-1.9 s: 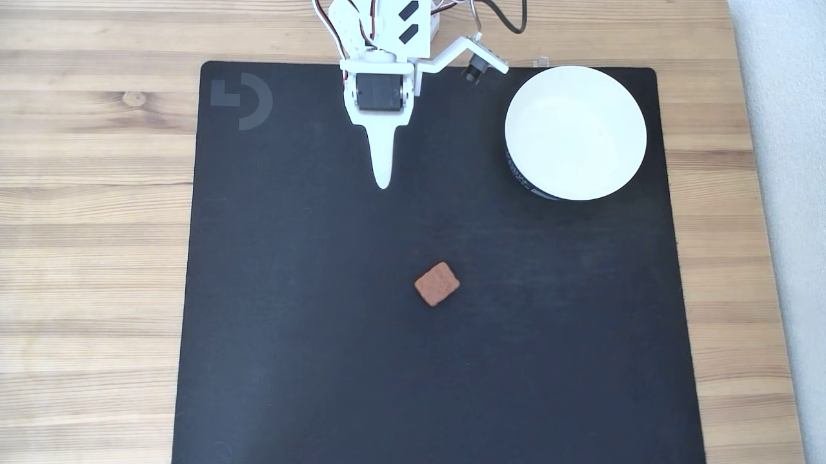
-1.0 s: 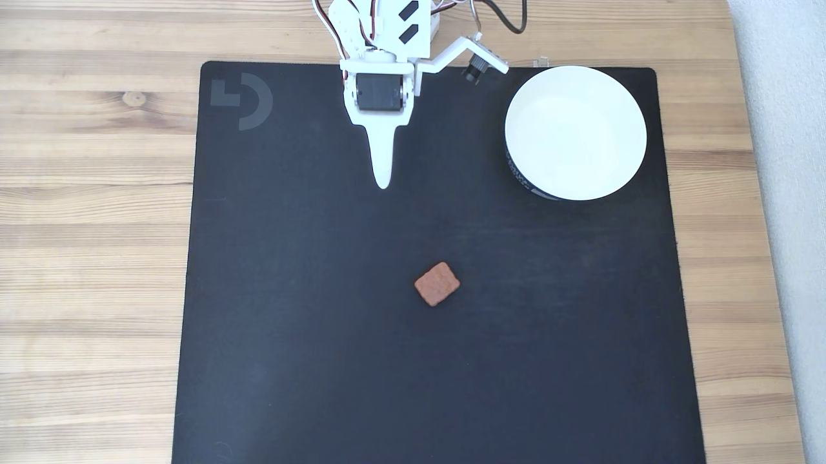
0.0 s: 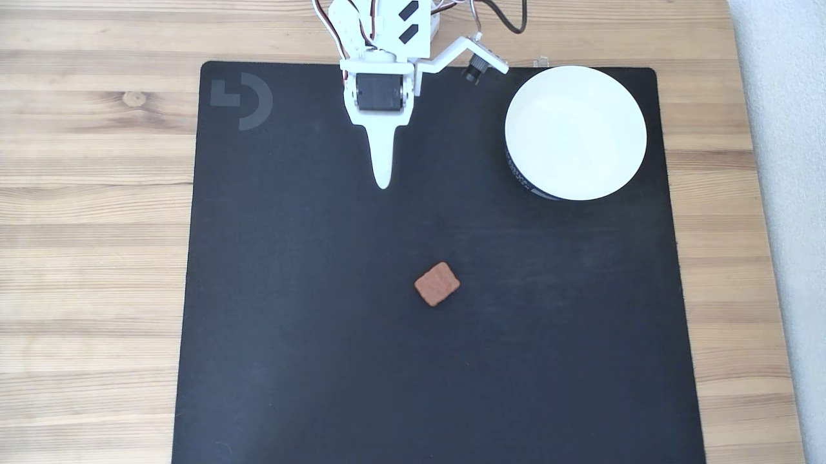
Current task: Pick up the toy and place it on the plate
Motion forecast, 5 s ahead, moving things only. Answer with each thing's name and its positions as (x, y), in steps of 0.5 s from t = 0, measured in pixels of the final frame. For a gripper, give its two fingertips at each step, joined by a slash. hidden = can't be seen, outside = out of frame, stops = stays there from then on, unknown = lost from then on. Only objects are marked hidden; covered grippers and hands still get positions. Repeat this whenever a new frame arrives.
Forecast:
gripper: (385, 189)/(385, 189) (385, 189)/(385, 189) (385, 189)/(385, 189) (384, 189)/(384, 189) (384, 189)/(384, 189) (384, 189)/(384, 189) (403, 200)/(403, 200) (467, 276)/(467, 276) (462, 293)/(462, 294) (440, 276)/(440, 276) (437, 274)/(437, 274)

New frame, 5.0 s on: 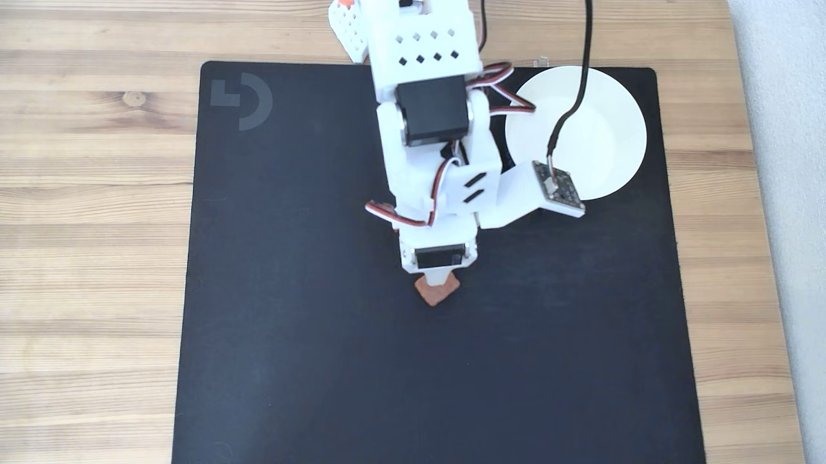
gripper: (437, 274)/(437, 274) (442, 282)/(445, 322) (449, 281)/(454, 321) (437, 250)/(451, 288) (425, 245)/(436, 283) (427, 253)/(438, 292) (426, 251)/(437, 290) (424, 252)/(442, 288) (423, 253)/(445, 287) (419, 260)/(439, 293) (416, 259)/(429, 282)

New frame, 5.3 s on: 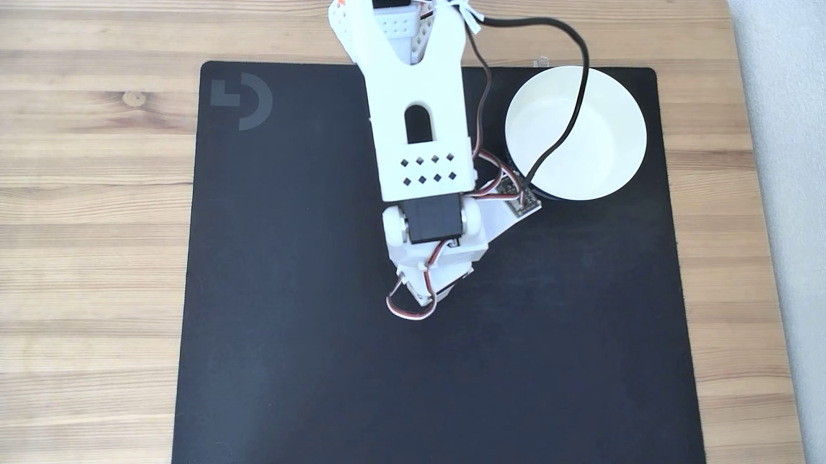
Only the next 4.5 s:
brown rectangular toy: hidden (506, 261) (577, 183) (573, 129) (551, 129) (557, 146) (563, 163) (567, 173) stops
gripper: (418, 264)/(423, 274) (495, 277)/(500, 290) (585, 169)/(586, 179) (569, 123)/(569, 132) (552, 122)/(552, 142) (552, 148)/(551, 150) (445, 196)/(445, 196) (395, 203)/(395, 203) (385, 190)/(385, 190) (387, 188)/(387, 188)

